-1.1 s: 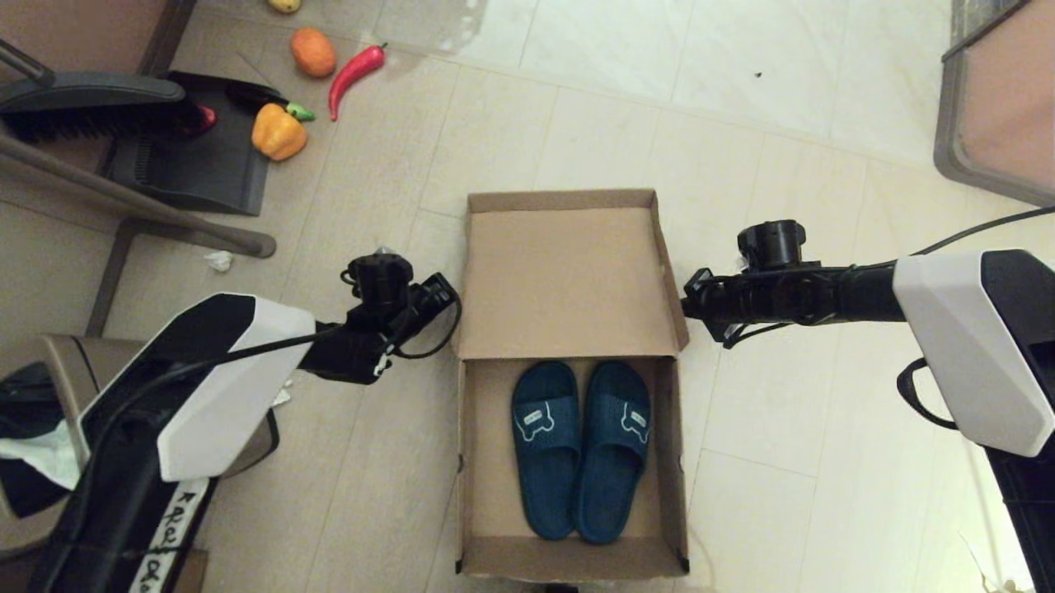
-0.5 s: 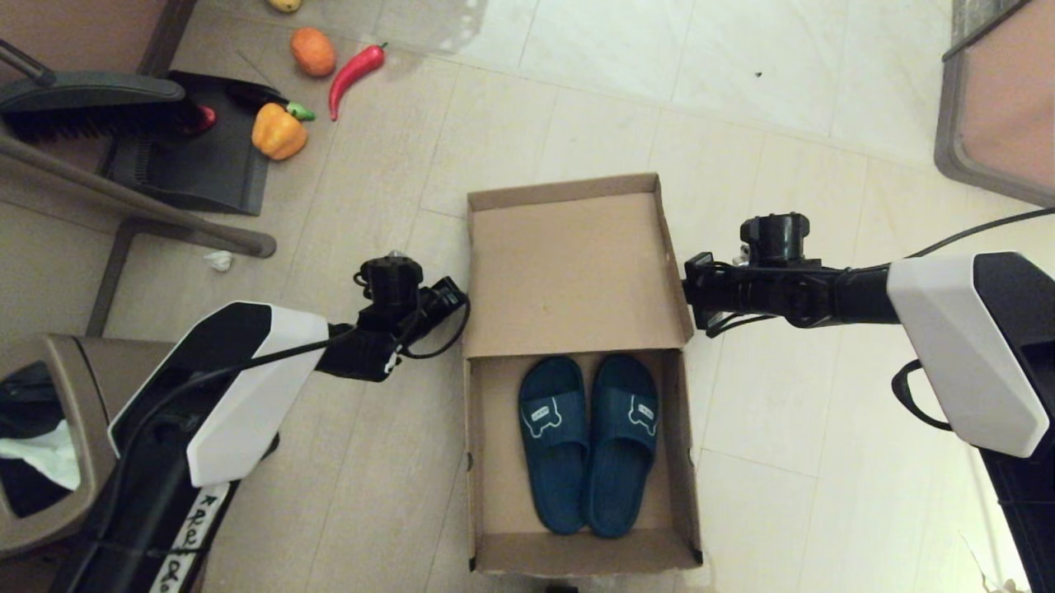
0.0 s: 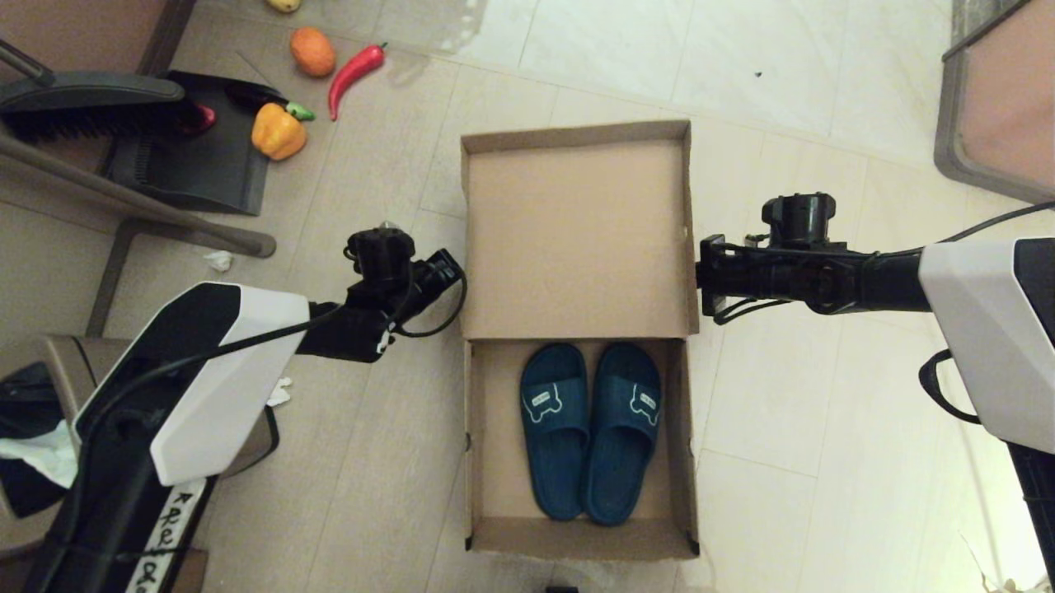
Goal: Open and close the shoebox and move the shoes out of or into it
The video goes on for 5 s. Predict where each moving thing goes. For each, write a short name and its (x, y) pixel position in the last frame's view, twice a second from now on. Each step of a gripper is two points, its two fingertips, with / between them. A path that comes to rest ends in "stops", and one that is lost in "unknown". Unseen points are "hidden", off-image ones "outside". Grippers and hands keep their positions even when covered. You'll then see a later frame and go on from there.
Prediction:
brown cardboard shoebox: (579, 341) (585, 323) (591, 309) (595, 314) (600, 329) (597, 374) (582, 449) (575, 454) (569, 448) stops
robot's left gripper: (459, 271)/(460, 270) (453, 233)/(454, 232) (453, 211)/(454, 210) (454, 195)/(456, 194) (429, 167)/(431, 166) (440, 146)/(441, 145) (463, 160)/(465, 158) (452, 235)/(454, 234) (398, 339)/(401, 339) (263, 497)/(266, 497) outside
robot's right gripper: (659, 267)/(660, 269) (677, 253)/(677, 255) (692, 234)/(692, 236) (696, 229)/(696, 232) (711, 241)/(710, 243) (727, 263)/(727, 267) (773, 379)/(773, 383) (804, 395)/(804, 397) (874, 490)/(876, 490) outside outside

